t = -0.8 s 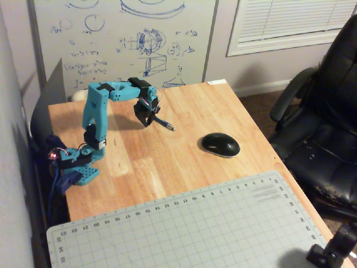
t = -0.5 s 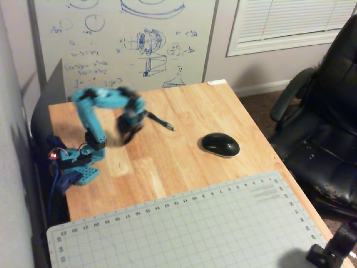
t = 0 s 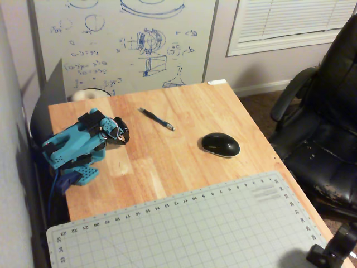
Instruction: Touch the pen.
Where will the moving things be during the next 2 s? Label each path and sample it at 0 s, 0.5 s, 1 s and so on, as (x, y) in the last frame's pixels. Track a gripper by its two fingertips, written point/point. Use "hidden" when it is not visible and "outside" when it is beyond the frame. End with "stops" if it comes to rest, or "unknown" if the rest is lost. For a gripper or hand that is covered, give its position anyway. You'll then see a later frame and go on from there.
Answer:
robot gripper: (126, 142)/(124, 144) (134, 132)/(132, 135) (154, 126)/(151, 128) (169, 121)/(166, 123) (169, 122)/(167, 124)

